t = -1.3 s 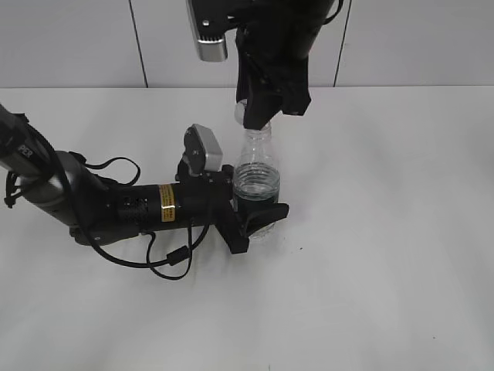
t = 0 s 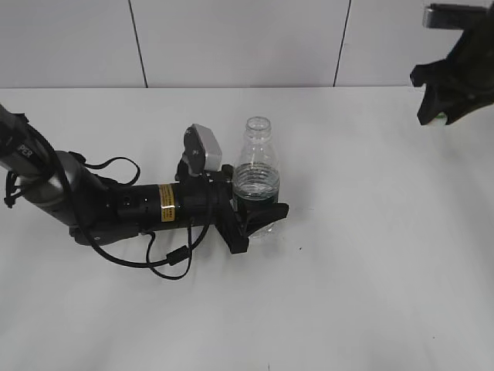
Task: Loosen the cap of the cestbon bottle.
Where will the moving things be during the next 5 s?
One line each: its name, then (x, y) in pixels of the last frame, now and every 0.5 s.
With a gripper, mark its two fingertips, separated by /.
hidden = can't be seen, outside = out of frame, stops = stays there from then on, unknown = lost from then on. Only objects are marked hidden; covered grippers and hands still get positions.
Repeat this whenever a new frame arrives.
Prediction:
white and green bottle cap: (436, 118) (437, 156) (434, 161) (432, 168) (431, 175) stops
robot's left gripper: (274, 190)/(284, 209) (274, 190)/(284, 209) (274, 190)/(284, 209) (274, 190)/(284, 209) (273, 190)/(284, 209) (273, 190)/(284, 208) (266, 189)/(282, 212) (267, 176)/(284, 201) (270, 121)/(289, 149) (234, 31)/(262, 56) (73, 19)/(117, 40)
robot's right gripper: (426, 121)/(445, 120) (423, 160)/(441, 160) (426, 159)/(444, 158) (422, 173)/(440, 172) (420, 178)/(444, 176) (426, 144)/(460, 142) (431, 118)/(466, 117) (431, 115)/(466, 114) (436, 115)/(472, 115) (458, 64)/outside (464, 60)/outside

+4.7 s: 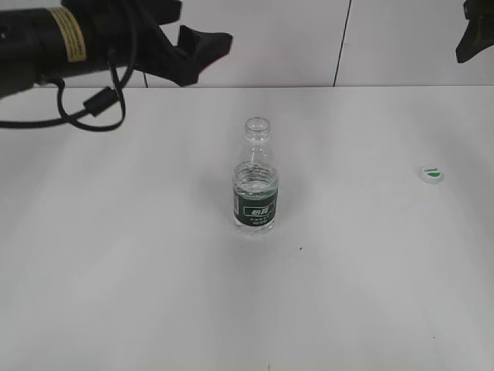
robot's left gripper: (185, 14)/(220, 38) (34, 58)/(83, 74) outside/(14, 131) outside outside outside stops
robot's right gripper: (463, 58)/outside (465, 64)/outside (477, 92)/outside (481, 96)/outside outside outside stops

